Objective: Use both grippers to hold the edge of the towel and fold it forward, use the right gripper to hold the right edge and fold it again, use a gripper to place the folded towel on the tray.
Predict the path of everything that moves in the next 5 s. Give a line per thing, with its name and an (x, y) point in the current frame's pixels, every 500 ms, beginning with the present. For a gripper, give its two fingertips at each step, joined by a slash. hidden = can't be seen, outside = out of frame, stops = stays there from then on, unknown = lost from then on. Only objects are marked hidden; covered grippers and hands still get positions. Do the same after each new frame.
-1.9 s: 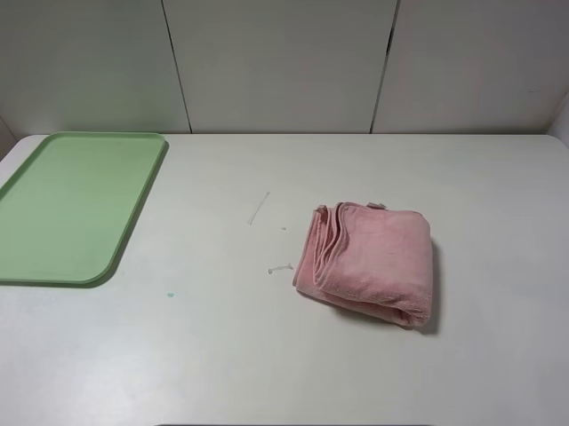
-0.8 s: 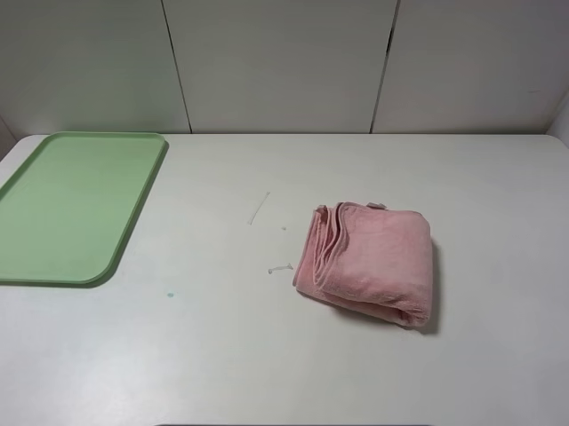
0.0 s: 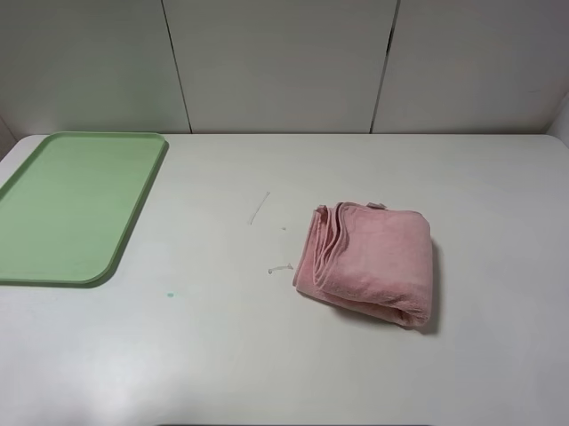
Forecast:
left gripper: outside (2, 130)/(18, 140) (49, 139)/(102, 150) (100, 154)/(179, 166) (172, 179)/(247, 187) (252, 201)/(324, 208) (285, 230)/(355, 235) (298, 251)/(366, 254) (307, 249)/(372, 249) (328, 250)/(355, 251) (333, 242)/(350, 246)

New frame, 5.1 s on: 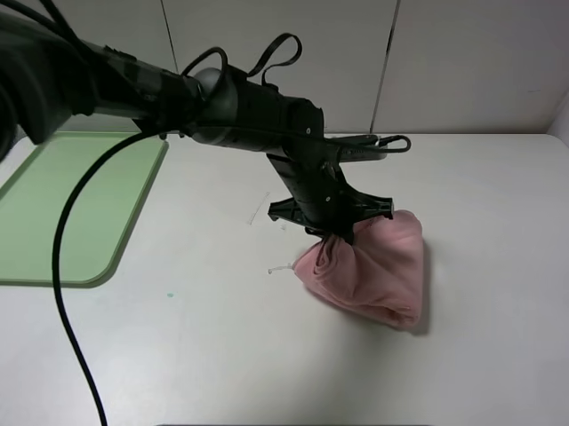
pink folded towel: (365, 265) (327, 247) (279, 201) (212, 174) (152, 157) (109, 156) (81, 171) (76, 182) (68, 197) stops
left gripper: (333, 240)/(350, 244) (305, 206)/(325, 214) (259, 161)/(280, 172) (191, 134)/(213, 146) (130, 117)/(154, 132) (86, 118)/(110, 131) (57, 135)/(81, 147) (49, 146)/(74, 157) (0, 153)/(62, 157) (0, 137)/(47, 145) (0, 112)/(9, 120)

